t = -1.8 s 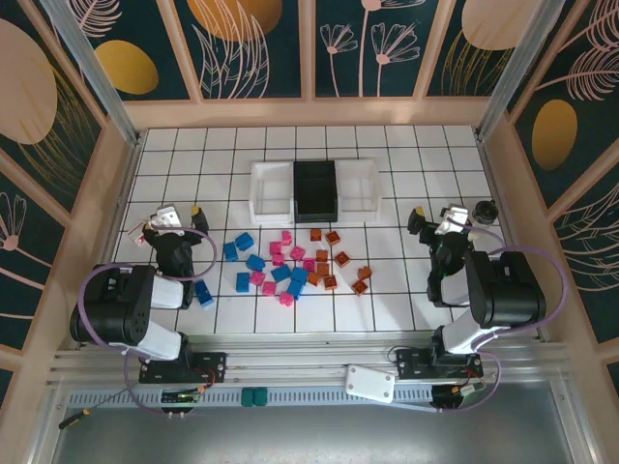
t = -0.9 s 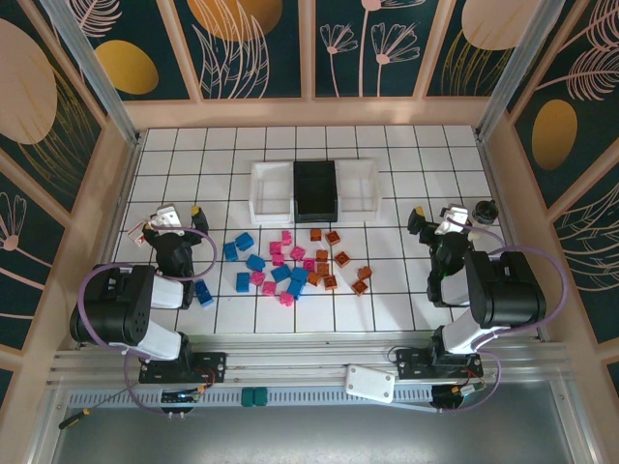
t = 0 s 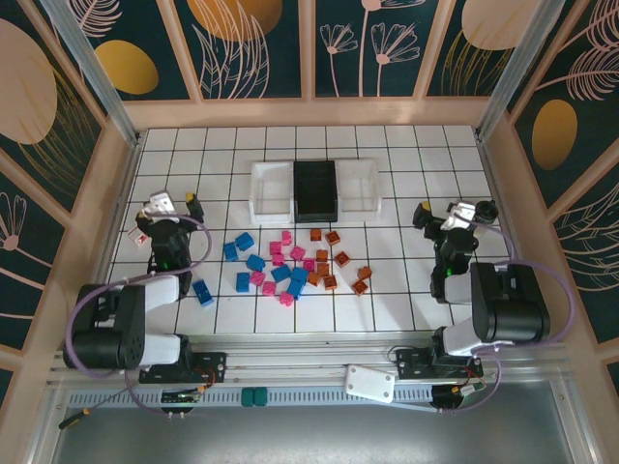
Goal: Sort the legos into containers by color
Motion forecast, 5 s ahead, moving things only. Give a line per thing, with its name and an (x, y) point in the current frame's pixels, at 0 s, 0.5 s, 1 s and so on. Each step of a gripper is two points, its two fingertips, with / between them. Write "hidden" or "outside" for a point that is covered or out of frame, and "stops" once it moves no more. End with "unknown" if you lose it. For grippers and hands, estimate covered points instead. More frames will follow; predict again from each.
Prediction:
orange lego brick: (365, 273) (365, 273) (365, 273) (365, 273) hidden hidden hidden hidden (355, 190) (354, 183) (353, 178)
robot's left gripper: (151, 207)/(185, 196) (128, 206)/(147, 179) (163, 208)/(176, 188) (195, 225)/(209, 208) (199, 226)/(214, 210) (201, 227)/(216, 211) (202, 228)/(217, 211) (201, 232)/(217, 214) (195, 235)/(212, 217) (195, 239)/(213, 220) (200, 244)/(218, 225)
robot's right gripper: (428, 203)/(461, 211) (447, 185)/(468, 203) (384, 215)/(408, 230) (355, 261)/(378, 266) (356, 271)/(375, 273) (357, 266)/(368, 267) (356, 268)/(370, 269) (351, 235)/(362, 236) (358, 178)/(368, 180) (350, 179)/(373, 184) (342, 262)/(368, 260)

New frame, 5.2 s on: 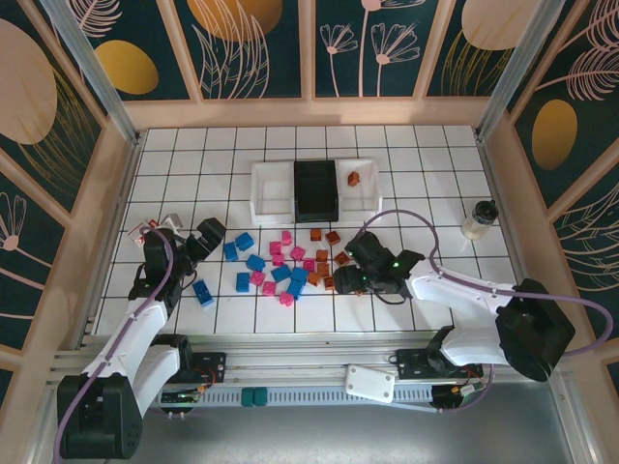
orange lego brick: (359, 287) (359, 287) hidden hidden (358, 197) hidden hidden hidden (353, 205) stops
long blue lego brick: (202, 292) (202, 292) (202, 292) (202, 292) (202, 292) (202, 292) (203, 292) (207, 290) hidden hidden (283, 191)
robot's left gripper: (201, 243)/(219, 224) (203, 246)/(221, 227) (203, 246)/(221, 227) (202, 245)/(220, 226) (196, 245)/(214, 227) (189, 279)/(203, 262) (194, 299)/(211, 285) (202, 287)/(210, 282) (230, 201)/(238, 197) (263, 180)/(271, 178) (264, 172)/(282, 168)
robot's right gripper: (341, 281)/(366, 277) (350, 291)/(368, 288) (349, 278)/(359, 276) (353, 190)/(363, 192) (346, 174)/(368, 179) (344, 207)/(365, 211) (348, 203)/(368, 209) (351, 207)/(371, 212) (351, 206)/(371, 211) (350, 213)/(370, 218) (352, 216)/(374, 221)

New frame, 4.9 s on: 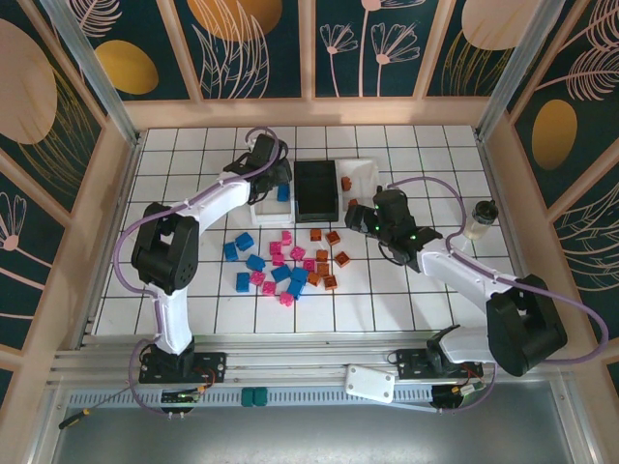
orange lego brick: (341, 259) (341, 259) hidden hidden hidden hidden hidden hidden hidden (359, 180) (359, 180)
robot's left gripper: (264, 175)/(282, 170) (241, 187)/(272, 177) (233, 224)/(262, 214) (232, 230)/(261, 219) (231, 231)/(260, 220) (220, 239)/(250, 226) (215, 244)/(235, 233) (220, 237)/(242, 229) (218, 250)/(237, 243) (218, 252)/(233, 246) (222, 247)/(230, 244)
robot's right gripper: (352, 214)/(373, 219) (335, 241)/(358, 242) (335, 262)/(355, 260) (335, 260)/(353, 258) (340, 245)/(350, 243) (352, 185)/(363, 186) (337, 181)/(359, 183) (341, 191)/(364, 193) (342, 195)/(364, 197) stops

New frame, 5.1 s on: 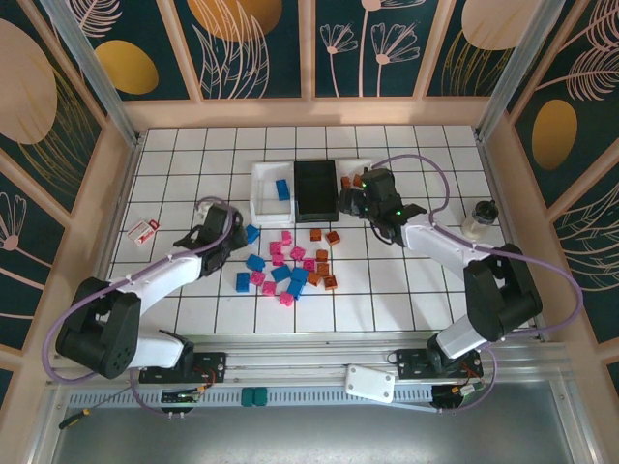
blue lego brick: (243, 282) (243, 282) (243, 282) (243, 282) (243, 282) hidden hidden hidden hidden (272, 193) (268, 194)
robot's left gripper: (228, 235)/(236, 231) (264, 185)/(273, 183) (247, 203)/(266, 199) (230, 273)/(248, 267) (233, 278)/(244, 274) (221, 280)/(237, 274) (222, 284)/(232, 280) (250, 220)/(258, 217) (265, 182)/(273, 180) (254, 170)/(287, 162) (234, 219)/(265, 210)
robot's right gripper: (346, 197)/(369, 200) (349, 206)/(372, 209) (350, 210)/(373, 213) (348, 212)/(370, 215) (348, 211)/(370, 214) (348, 211)/(370, 214) (348, 213)/(370, 216) (347, 214)/(370, 218) (343, 224)/(365, 227) (323, 251)/(345, 250) (314, 256)/(333, 257)

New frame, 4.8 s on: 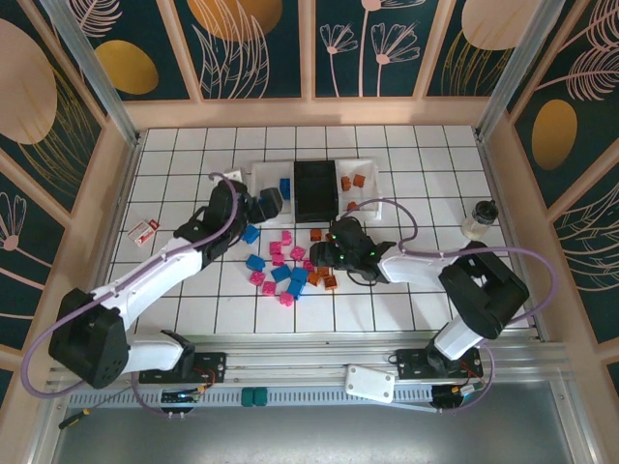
robot's left gripper: (242, 202)/(274, 194) (228, 228)/(258, 219) (224, 245)/(254, 235) (224, 246)/(253, 236) (218, 248)/(248, 237) (197, 235)/(229, 222) (195, 237)/(228, 224) (198, 239)/(230, 227) (198, 239)/(230, 227) (199, 239)/(231, 227) (203, 242)/(235, 231)
robot's right gripper: (315, 254)/(337, 255) (319, 255)/(328, 256) (346, 198)/(354, 200) (350, 174)/(369, 179) (303, 209)/(323, 205) (275, 297)/(288, 284) (275, 302)/(287, 288) (279, 304)/(291, 287) (278, 307)/(289, 291) (279, 305)/(283, 299) (302, 201)/(309, 199)

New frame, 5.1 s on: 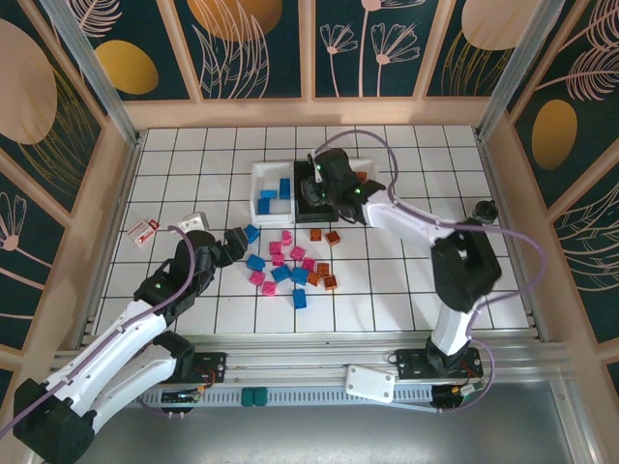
blue lego brick: (300, 299) (300, 299) (300, 299) hidden hidden hidden hidden (281, 206) stops
robot's left gripper: (205, 244)/(237, 232) (210, 249)/(241, 238) (210, 248)/(241, 237) (210, 251)/(241, 241) (210, 251)/(240, 240) (210, 251)/(241, 240) (212, 252)/(243, 242) (239, 263)/(260, 258) (246, 276)/(260, 274) (236, 276)/(245, 274) (231, 278)/(251, 274)
robot's right gripper: (307, 187)/(314, 185) (304, 181)/(325, 179) (282, 273)/(304, 260) (288, 303)/(308, 290) (294, 298)/(303, 292) (270, 197)/(280, 195) (262, 179)/(284, 175) (290, 198)/(313, 195) (311, 209)/(334, 208) (315, 205)/(338, 204) (316, 203)/(339, 203)

